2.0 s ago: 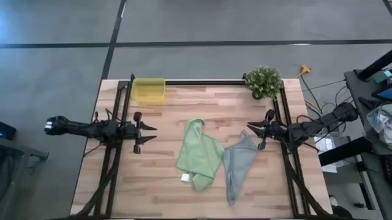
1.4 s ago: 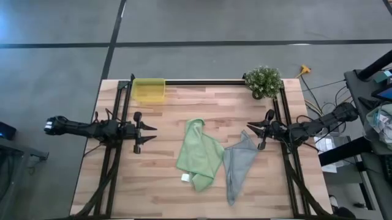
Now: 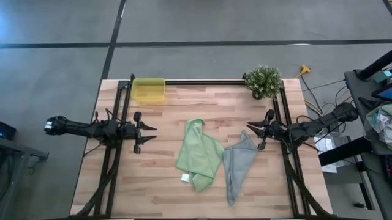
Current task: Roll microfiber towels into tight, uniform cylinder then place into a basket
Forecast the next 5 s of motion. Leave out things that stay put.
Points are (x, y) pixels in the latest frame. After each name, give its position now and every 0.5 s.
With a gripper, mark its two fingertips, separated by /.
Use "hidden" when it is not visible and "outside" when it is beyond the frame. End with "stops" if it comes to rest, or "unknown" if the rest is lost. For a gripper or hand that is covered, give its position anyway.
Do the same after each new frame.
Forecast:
robot's left gripper: (158, 131)/(158, 137) (158, 131)/(158, 137) (158, 131)/(158, 136) (147, 119)/(147, 125) (151, 120)/(151, 126) (163, 125)/(162, 130) (177, 126)/(177, 130) (185, 140)/(185, 144) (190, 148)/(190, 153) (187, 142)/(188, 147) (188, 142)/(188, 148)
robot's right gripper: (246, 125)/(247, 123) (246, 125)/(247, 123) (247, 124)/(247, 123) (251, 119)/(252, 118) (250, 120)/(250, 119) (239, 128)/(240, 123) (226, 138)/(227, 132) (220, 145)/(220, 140) (215, 135)/(217, 128) (207, 125)/(210, 119) (203, 120)/(206, 114)

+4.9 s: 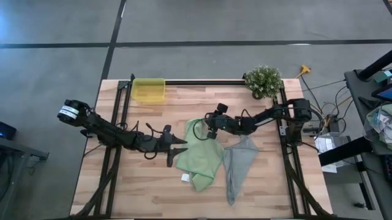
robot's right gripper: (204, 120)/(206, 114) (203, 119)/(205, 113) (202, 123)/(205, 115) (201, 122)/(202, 116) (203, 123)/(204, 118) (204, 125)/(205, 120) (205, 125)/(206, 120) (204, 126)/(206, 121) (206, 126)/(207, 122) (205, 126)/(206, 123) (203, 123)/(205, 118)

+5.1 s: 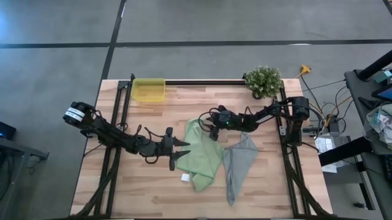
robot's left gripper: (190, 144)/(191, 150) (190, 145)/(191, 150) (190, 144)/(191, 150) (187, 137)/(189, 142) (188, 136)/(190, 141) (189, 137)/(191, 142) (190, 141)/(191, 146) (190, 142)/(191, 147) (190, 148)/(190, 154) (187, 149)/(188, 154) (185, 149)/(186, 154)
robot's right gripper: (204, 124)/(206, 119) (204, 123)/(205, 119) (203, 122)/(205, 118) (203, 121)/(205, 116) (198, 122)/(200, 118) (200, 122)/(200, 120) (203, 123)/(203, 123) (208, 130)/(208, 130) (214, 129)/(214, 129) (217, 129)/(217, 129) (219, 131)/(219, 131)

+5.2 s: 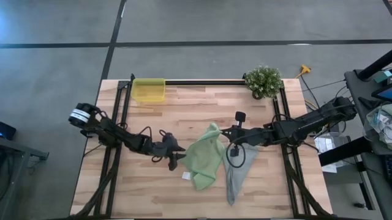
green microfiber towel: (204, 156) (205, 156) (205, 156) (205, 156) (205, 156) (204, 158) (202, 163) (199, 166) (195, 156) (198, 141) (186, 127)
robot's left gripper: (185, 151)/(186, 156) (185, 156)/(186, 160) (186, 158)/(187, 162) (187, 157)/(187, 162) (186, 158)/(187, 162) (189, 162)/(189, 162) (194, 163)/(194, 163) (176, 185)/(176, 185) (169, 147)/(169, 147) (178, 145)/(178, 145) (167, 117)/(167, 117)
robot's right gripper: (219, 131)/(219, 131) (219, 130)/(219, 130) (220, 130)/(220, 130) (220, 130)/(220, 130) (220, 130)/(220, 130) (220, 130)/(220, 130) (220, 129)/(220, 129) (220, 144)/(220, 144) (220, 129)/(220, 129) (213, 109)/(213, 109) (212, 97)/(212, 97)

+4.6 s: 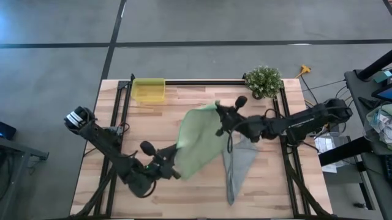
green microfiber towel: (199, 138) (183, 125) (186, 127) (190, 157) (194, 188) (197, 172) (194, 157) (189, 158) (186, 161) (189, 159) (188, 156)
robot's left gripper: (179, 142)/(179, 142) (163, 113)/(163, 113) (168, 131)/(168, 131) (172, 167)/(172, 167) (171, 181)/(171, 181) (171, 163)/(171, 163) (165, 154)/(165, 154) (154, 150)/(154, 150) (159, 163)/(159, 163) (155, 139)/(155, 139) (154, 138)/(154, 138)
robot's right gripper: (214, 104)/(214, 104) (211, 99)/(211, 99) (211, 122)/(211, 122) (217, 156)/(217, 156) (222, 168)/(222, 168) (214, 138)/(214, 138) (212, 120)/(212, 120) (212, 134)/(212, 134) (212, 140)/(212, 140) stops

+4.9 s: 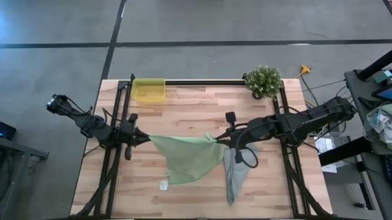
green microfiber towel: (189, 157) (187, 153) (187, 151) (179, 153) (168, 158) (167, 161) stops
robot's left gripper: (154, 139)/(154, 139) (153, 134)/(153, 134) (151, 134)/(151, 134) (156, 141)/(156, 141) (157, 140)/(157, 140) (161, 144)/(161, 144) (162, 159)/(162, 159) stops
robot's right gripper: (212, 141)/(212, 141) (219, 138)/(219, 138) (225, 136)/(225, 136) (224, 139)/(224, 137) (219, 144)/(218, 142) (204, 153)/(203, 143) (191, 153)/(189, 144) (190, 148)/(188, 141) (190, 147)/(189, 144) stops

